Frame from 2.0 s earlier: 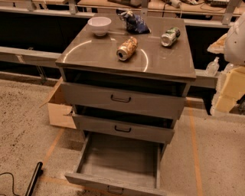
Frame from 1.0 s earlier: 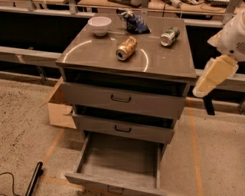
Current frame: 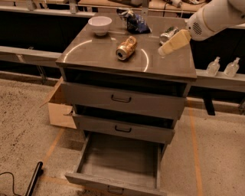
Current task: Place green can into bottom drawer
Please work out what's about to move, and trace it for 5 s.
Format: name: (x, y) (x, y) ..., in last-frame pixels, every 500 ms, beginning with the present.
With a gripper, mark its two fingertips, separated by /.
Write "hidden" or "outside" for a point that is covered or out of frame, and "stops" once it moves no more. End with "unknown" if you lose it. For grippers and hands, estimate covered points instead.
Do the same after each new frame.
robot gripper: (160, 52)/(185, 21) (160, 52)/(185, 21) (165, 41)/(185, 21) (172, 28)/(199, 21) (175, 24)/(220, 26) (174, 22)/(217, 31) (172, 20)/(214, 36) (163, 16)/(201, 39) (156, 15)/(190, 40) (149, 14)/(182, 40) (145, 16)/(178, 40)

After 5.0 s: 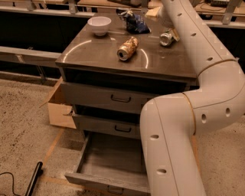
green can: (170, 37) (170, 37) (170, 37) (170, 36) (169, 36) (168, 35) (168, 34) (173, 29) (179, 23) (178, 25) (184, 22)
robot gripper: (145, 16)/(178, 40) (148, 17)/(180, 41) (149, 21)/(180, 42) (149, 25)/(179, 43) (150, 30)/(177, 42) (156, 33)/(174, 40) (157, 34)/(172, 39) (162, 29)/(179, 35) (168, 24)/(186, 31) (169, 30)/(185, 32) (177, 29)/(189, 27)

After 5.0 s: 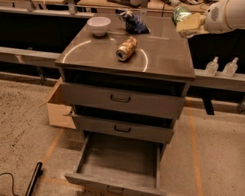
green can: (184, 22) (179, 31) (167, 44) (153, 60) (138, 76) (118, 97) (108, 110) (108, 121) (106, 141) (110, 144) (113, 144)
robot gripper: (177, 29)/(189, 27) (173, 38)/(184, 34) (163, 53)/(174, 47) (150, 71)/(160, 63) (137, 89)/(146, 80) (117, 113)/(126, 100) (107, 126)/(116, 112) (107, 137)/(116, 123) (105, 155)/(113, 142) (108, 156)/(117, 145) (110, 155)/(118, 145)

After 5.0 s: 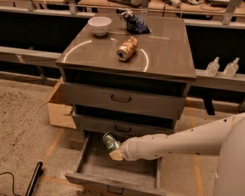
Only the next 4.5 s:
green can: (113, 144) (112, 147) (110, 155) (106, 159) (107, 160) (108, 159) (108, 160) (109, 161) (111, 161) (114, 161)
robot gripper: (110, 155)/(118, 145) (110, 158)/(118, 148) (109, 165)/(116, 155) (106, 169)/(114, 158) (106, 169)/(114, 158) (107, 168)/(115, 159) (107, 168)/(115, 159) (107, 169)/(115, 160) (109, 169)/(118, 161) (110, 169)/(120, 161)

